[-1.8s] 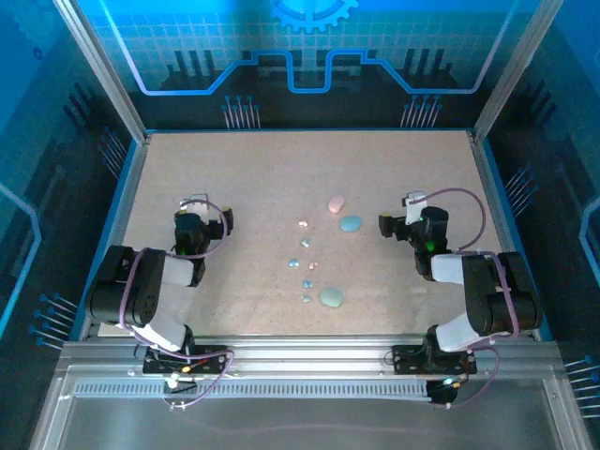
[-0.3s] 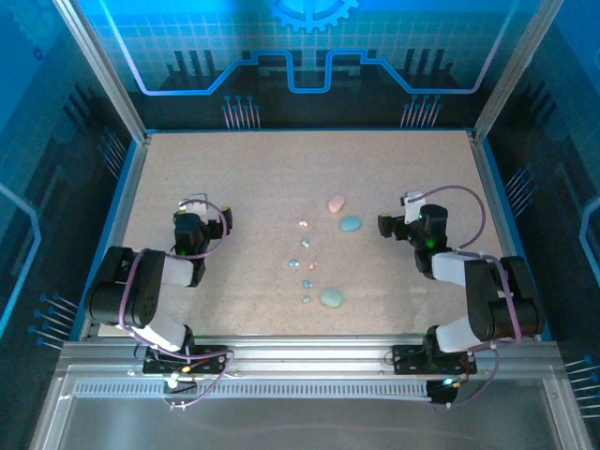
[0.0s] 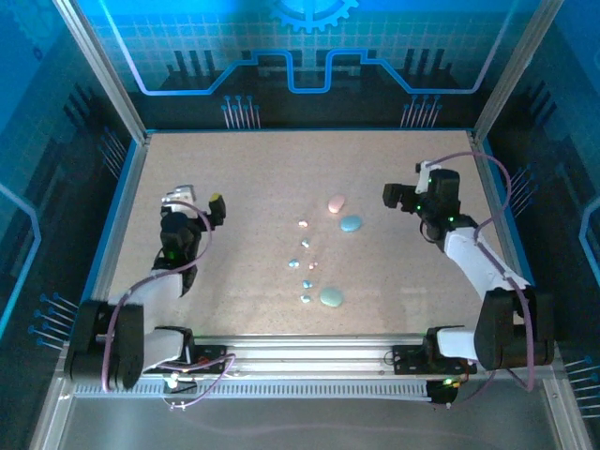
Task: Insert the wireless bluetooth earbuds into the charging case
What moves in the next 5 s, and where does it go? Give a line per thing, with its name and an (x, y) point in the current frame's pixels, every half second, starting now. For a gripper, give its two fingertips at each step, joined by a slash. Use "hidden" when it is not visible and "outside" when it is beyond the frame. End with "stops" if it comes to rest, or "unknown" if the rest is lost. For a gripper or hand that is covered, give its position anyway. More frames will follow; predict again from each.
mint green charging case: (331, 297) (331, 297) (331, 297) hidden hidden (329, 297) (324, 258) (321, 223) (321, 200) (322, 196) (324, 193)
robot's left gripper: (181, 199)/(214, 195) (221, 211)/(244, 202) (249, 221)/(273, 218) (245, 218)/(270, 216) (245, 220)/(270, 219) (228, 219)/(257, 216) (246, 216)/(271, 215) (303, 192)/(318, 194) (317, 197)/(326, 196) (318, 196)/(322, 195) (319, 186)/(323, 185)
robot's right gripper: (390, 188)/(422, 191) (341, 252)/(361, 250) (329, 293)/(347, 286) (321, 306)/(338, 293) (325, 311)/(339, 296) (327, 308)/(339, 295) (323, 290)/(331, 280) (322, 211)/(330, 200) (316, 210)/(322, 198) (317, 208)/(324, 196) (330, 204)/(347, 181)

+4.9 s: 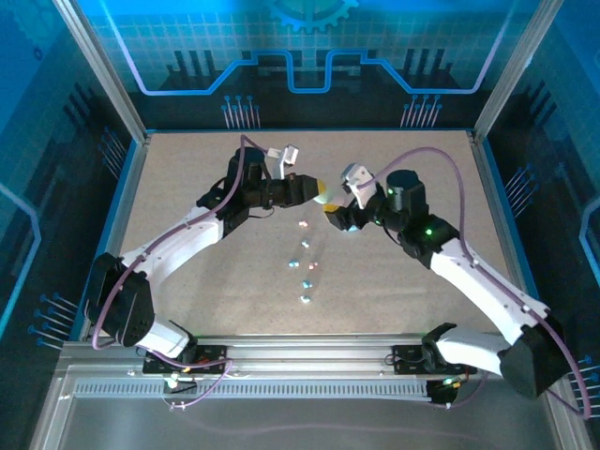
robot's left gripper: (319, 189)/(323, 188) (322, 183)/(325, 181) (320, 186)/(324, 183) (321, 186)/(324, 184) (321, 185)/(324, 183) (321, 185)/(324, 183) (318, 187)/(324, 185) (314, 190)/(320, 207) (320, 196)/(321, 207) (319, 199)/(321, 214) (320, 199)/(321, 213)
robot's right gripper: (326, 205)/(345, 182) (327, 205)/(341, 184) (323, 199)/(334, 179) (321, 199)/(332, 180) (321, 199)/(331, 181) (321, 197)/(331, 179) (323, 199)/(329, 186) (327, 205)/(329, 194) (328, 209)/(328, 198) stops

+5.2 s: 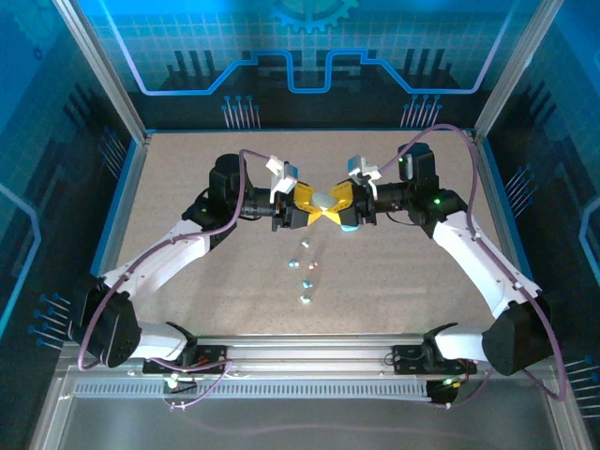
mint green charging case: (323, 201) (324, 202) (324, 202) (324, 199) (323, 201) (322, 202) (322, 202) (321, 198) (311, 189) (290, 177) (283, 173)
robot's left gripper: (320, 200)/(321, 211) (320, 204)/(321, 214) (320, 204)/(321, 215) (321, 202)/(322, 220) (323, 204)/(324, 222) (323, 204)/(325, 222) (323, 207)/(324, 218) (323, 206)/(324, 216) (303, 195)/(309, 203) (288, 180)/(296, 188) (281, 176)/(289, 184)
robot's right gripper: (328, 211)/(328, 199) (330, 202)/(332, 188) (329, 195)/(331, 188) (330, 192)/(330, 189) (328, 194)/(329, 190) (328, 196)/(329, 192) (328, 196)/(329, 191) (326, 190)/(332, 177) (358, 160)/(369, 156) (327, 225)/(336, 228) (304, 235)/(315, 237)

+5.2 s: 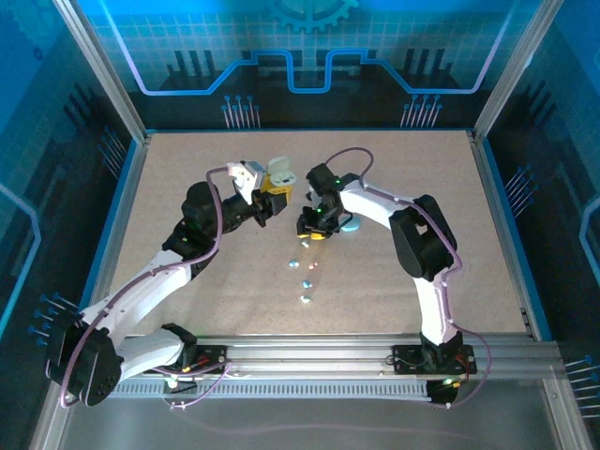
mint green charging case: (281, 172) (280, 173) (280, 173) (280, 173) (281, 173) (283, 174) (289, 175) (296, 179) (304, 182) (308, 184) (308, 184)
mint green earbud: (306, 243) (306, 243) (306, 243) (306, 243) (310, 237) (326, 207) (326, 194) (325, 186) (322, 183) stops
robot's left gripper: (281, 178)/(289, 186) (281, 178)/(289, 187) (281, 179)/(289, 187) (281, 179)/(289, 187) (281, 179)/(289, 187) (284, 179)/(292, 187) (289, 180)/(297, 188) (297, 186)/(304, 194) (304, 185)/(311, 195) (309, 188)/(315, 198) (309, 187)/(315, 197)
robot's right gripper: (301, 236)/(312, 237) (299, 238)/(309, 239) (299, 238)/(307, 238) (300, 241)/(307, 240) (302, 243)/(308, 242) (324, 197)/(327, 199) (325, 182)/(325, 185) (325, 177)/(325, 181) (318, 177)/(320, 180) stops

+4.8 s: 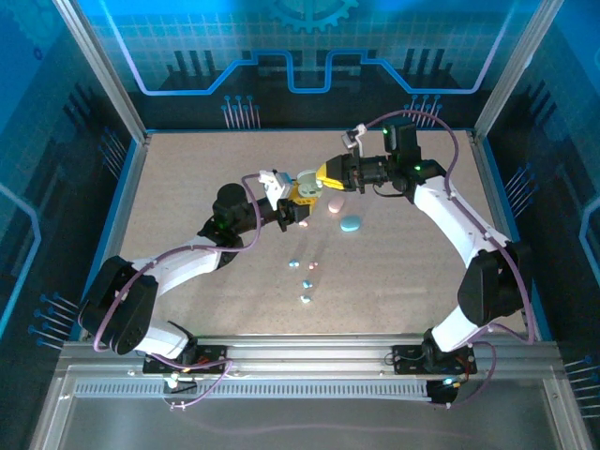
mint green earbud: (320, 183) (318, 184) (314, 187) (310, 187) stops
robot's right gripper: (317, 176)/(319, 179) (316, 177)/(318, 180) (312, 178)/(314, 181) (308, 179)/(310, 181) (306, 178)/(309, 181) (307, 180)/(311, 182) (307, 181)/(312, 183) (307, 184)/(314, 187) stops

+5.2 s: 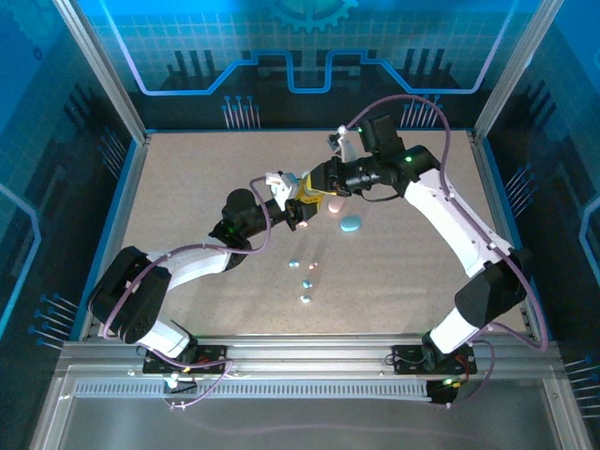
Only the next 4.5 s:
mint green charging case: (311, 185) (304, 178) (296, 171) (284, 169) (271, 167) (264, 166) stops
mint green earbud: (309, 189) (302, 182) (294, 175) (282, 174) (270, 172) (263, 172) stops
robot's left gripper: (314, 186)/(321, 195) (313, 187)/(320, 196) (295, 173)/(304, 181) (273, 167)/(283, 173) (263, 169)/(274, 175) stops
robot's right gripper: (308, 186)/(315, 188) (315, 182)/(322, 184) (353, 207)/(360, 210) (311, 286)/(321, 283) (302, 303)/(315, 297) (307, 300)/(319, 294) (325, 292)/(336, 287) (308, 292)/(319, 290) (306, 293)/(315, 292) (305, 293)/(313, 293)

